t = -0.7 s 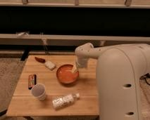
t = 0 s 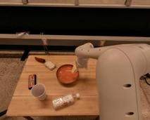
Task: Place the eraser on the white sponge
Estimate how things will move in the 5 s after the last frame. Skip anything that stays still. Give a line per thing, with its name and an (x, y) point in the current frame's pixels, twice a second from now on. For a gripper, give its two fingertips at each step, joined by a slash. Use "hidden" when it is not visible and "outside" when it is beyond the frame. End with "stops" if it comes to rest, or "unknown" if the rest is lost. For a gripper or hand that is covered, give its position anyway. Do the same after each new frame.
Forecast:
robot's right gripper: (72, 74)/(84, 70) (72, 74)/(84, 70) (72, 74)/(84, 70) (72, 74)/(84, 70) (68, 73)/(81, 68) (52, 75)/(64, 67) (38, 81)/(50, 71) (27, 89)/(39, 77) (23, 89)/(35, 78) (27, 86)/(39, 75) (31, 84)/(38, 78)

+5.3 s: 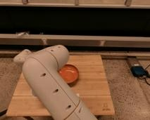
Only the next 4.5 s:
robot's right gripper: (33, 82)/(36, 80) (33, 79)/(34, 78) (36, 66)/(37, 65) (43, 59)/(44, 58) (51, 61)/(52, 60) (52, 63)/(52, 63) (49, 64)/(50, 63) (46, 66)/(52, 63) (44, 67)/(54, 60) (44, 67)/(55, 60)

